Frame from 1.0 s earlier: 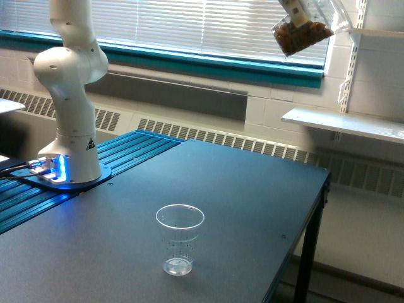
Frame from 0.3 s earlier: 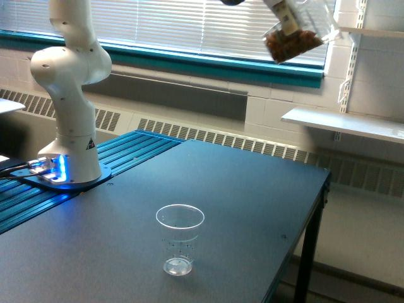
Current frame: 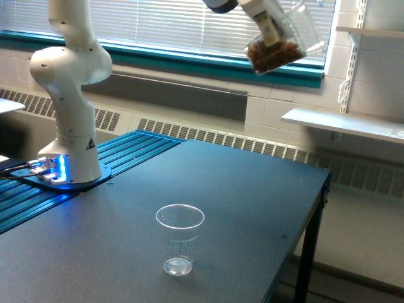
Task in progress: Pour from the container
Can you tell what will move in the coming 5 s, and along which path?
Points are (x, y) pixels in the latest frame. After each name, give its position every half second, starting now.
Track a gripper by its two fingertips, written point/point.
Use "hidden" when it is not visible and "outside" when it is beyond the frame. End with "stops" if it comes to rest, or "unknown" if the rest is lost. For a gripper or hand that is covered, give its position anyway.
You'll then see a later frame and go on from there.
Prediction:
clear plastic container: (285, 40) (259, 57) (237, 71) (221, 92) (206, 112) (191, 129) (181, 145) (174, 150) (169, 158) (164, 166) (171, 140)
brown almonds: (273, 56) (245, 71) (224, 86) (208, 105) (193, 122) (179, 136) (170, 149) (164, 154) (162, 163) (160, 172) (170, 159)
gripper: (276, 49)/(278, 50) (250, 66)/(252, 67) (229, 81)/(231, 82) (213, 101)/(216, 102) (197, 119)/(200, 120) (183, 133)/(185, 134) (172, 145)/(175, 146) (165, 149)/(168, 150) (159, 157)/(162, 158) (156, 165)/(159, 166) (163, 142)/(166, 143)

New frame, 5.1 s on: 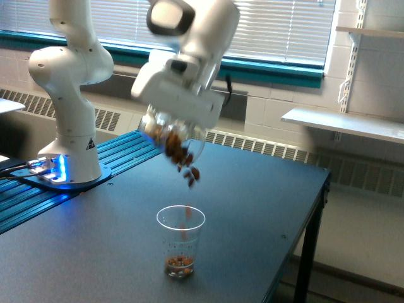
clear plastic container: (173, 133) (185, 82) (189, 71) (183, 78) (178, 85) (174, 92) (175, 99) (174, 105) (169, 111) (163, 114) (162, 114)
brown almonds: (173, 155) (186, 134) (184, 153) (181, 161) (178, 168) (177, 178) (179, 190) (180, 206) (180, 241) (181, 261) (181, 264)
gripper: (168, 128)/(171, 130) (176, 82)/(179, 83) (179, 72)/(182, 74) (176, 79)/(179, 81) (167, 86)/(170, 88) (166, 91)/(169, 92) (169, 99)/(171, 100) (166, 104)/(169, 106) (161, 108)/(164, 110) (155, 111)/(157, 112) (154, 110)/(156, 112)

